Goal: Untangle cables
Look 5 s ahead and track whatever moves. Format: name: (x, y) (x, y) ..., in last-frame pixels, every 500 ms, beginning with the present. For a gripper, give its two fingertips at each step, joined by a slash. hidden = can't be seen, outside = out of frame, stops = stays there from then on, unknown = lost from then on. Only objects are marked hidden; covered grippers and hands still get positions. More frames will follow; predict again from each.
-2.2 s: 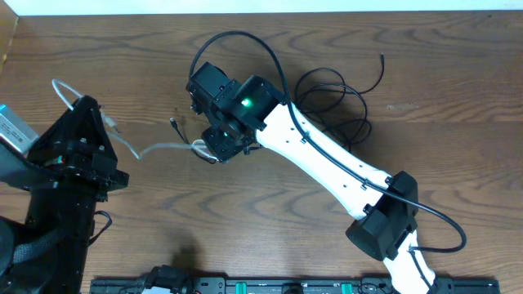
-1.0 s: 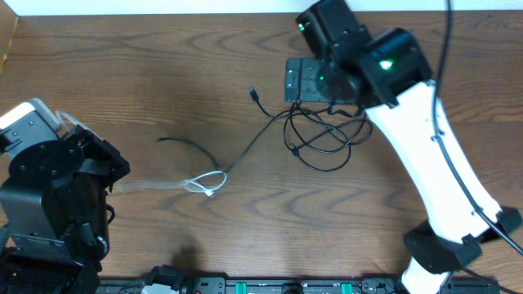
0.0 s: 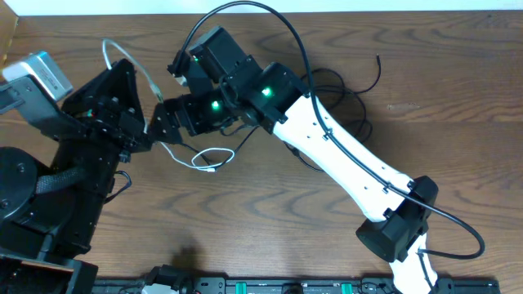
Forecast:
white cable: (155, 118) (154, 121) (143, 149) (127, 143) (127, 141) (127, 140) (136, 123) (150, 98) (165, 72) (194, 76) (241, 103)
robot's left gripper: (126, 66)/(127, 65) (131, 69)/(132, 68) (98, 84)/(100, 83) (59, 100)/(60, 99) (71, 95)/(72, 94) (65, 94)/(67, 92) (66, 112)/(67, 110) (62, 126)/(64, 125) (62, 145)/(84, 124) (88, 149)/(135, 119) (63, 169)/(100, 126)
robot's right gripper: (149, 134)/(186, 125) (146, 153)/(182, 136) (141, 193)/(167, 160) (162, 184)/(187, 153) (139, 180)/(160, 139) (124, 162)/(136, 135) (131, 128)/(131, 128) outside outside (216, 22)/(216, 22) (240, 42)/(240, 42)

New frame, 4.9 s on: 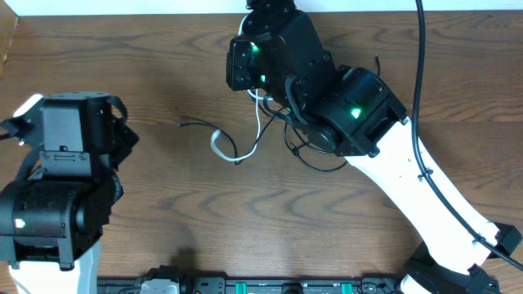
white cable: (244, 102) (233, 106) (227, 113) (223, 118) (221, 116) (208, 102) (196, 88) (179, 72) (131, 75) hidden (166, 78)
robot's left gripper: (63, 168)/(103, 126) (132, 139)/(177, 120) (179, 106)/(218, 109) (195, 93)/(221, 95) (202, 90)/(213, 91) (205, 91)/(207, 91) (168, 61)/(169, 61) (123, 3)/(126, 2) (28, 7)/(30, 5) outside (105, 12)/(107, 11)
robot's right gripper: (238, 42)/(238, 42) (234, 46)/(234, 46) (214, 46)/(214, 46) (201, 52)/(201, 52) (201, 48)/(201, 48) (220, 54)/(227, 61) (279, 67)/(326, 87) (291, 108)/(337, 121) (292, 131)/(335, 141) (289, 141)/(331, 151) (283, 154)/(324, 162)

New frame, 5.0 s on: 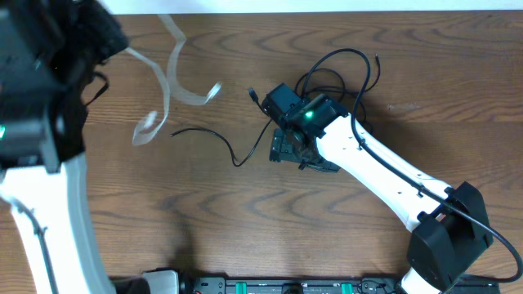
white cable: (166, 78) (187, 87) (184, 66) (136, 81) stops
robot's left gripper: (105, 12)/(107, 11) (181, 28)/(182, 28) outside (52, 86)/(78, 62) (69, 84)/(95, 59) (125, 70)/(153, 49) (112, 119)/(148, 90) (104, 109)/(138, 80) (82, 116)/(115, 90) (108, 87)/(134, 61) (127, 92)/(146, 77)
robot's right gripper: (283, 154)/(324, 162) (275, 159)/(317, 164) (272, 161)/(314, 166) (278, 168)/(320, 172) (272, 172)/(314, 175) (287, 160)/(330, 162) (299, 160)/(345, 162) (297, 164)/(344, 165) (294, 158)/(340, 160) (291, 160)/(336, 162) (293, 154)/(340, 155)

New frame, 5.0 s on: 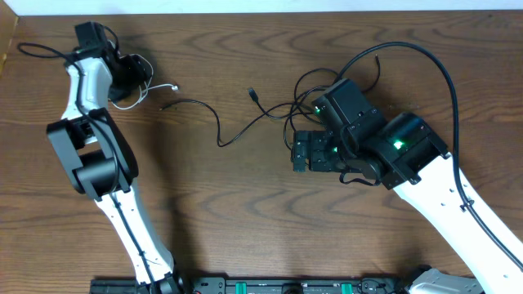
white cable: (134, 82) (136, 78) (139, 73) (99, 97) (58, 121) (29, 151) (23, 150) (18, 166) (15, 173) (13, 179) (10, 186)
robot's left gripper: (127, 92)/(146, 77) (137, 84)/(138, 83) (129, 57)/(130, 57) (150, 14)/(151, 14) (22, 80)/(23, 79) outside outside outside outside (17, 150)/(34, 127) (18, 168)/(37, 147)

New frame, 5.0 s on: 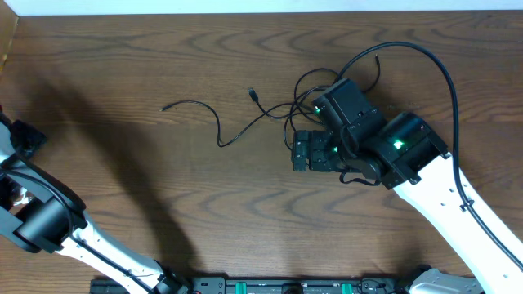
robot's left gripper: (18, 168)/(37, 147) (9, 172)/(10, 171) outside outside outside/(0, 111) (85, 96)/(98, 59) (186, 121)/(222, 107) (198, 140)/(235, 131) (202, 145)/(238, 135) (195, 144)/(232, 136) (195, 151)/(231, 143)
robot's right gripper: (294, 153)/(340, 155) (294, 153)/(340, 155) (294, 153)/(340, 155) (294, 153)/(340, 155) (294, 153)/(340, 155) (294, 153)/(340, 155) (290, 151)/(335, 152) (284, 141)/(329, 143) (289, 148)/(335, 148) (291, 155)/(336, 152) (287, 142)/(333, 140)

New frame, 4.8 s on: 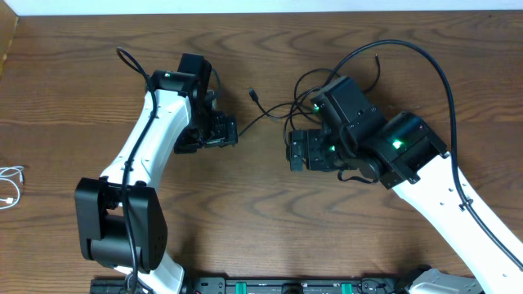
long black cable: (280, 114) (280, 114) (280, 114) (280, 114) (282, 112) (295, 91) (316, 105) (320, 89) (294, 95) (282, 103) (280, 121)
black USB cable: (319, 129) (319, 129) (319, 129) (319, 129) (314, 127) (291, 93) (321, 127) (329, 140) stops
robot's right gripper: (288, 151)/(333, 149) (288, 130)/(332, 130) (282, 112)/(314, 114) (273, 131)/(291, 131) (289, 131)/(289, 131) (321, 34)/(321, 34) (367, 20)/(367, 20) outside outside (340, 18)/(340, 18) (325, 45)/(325, 45)

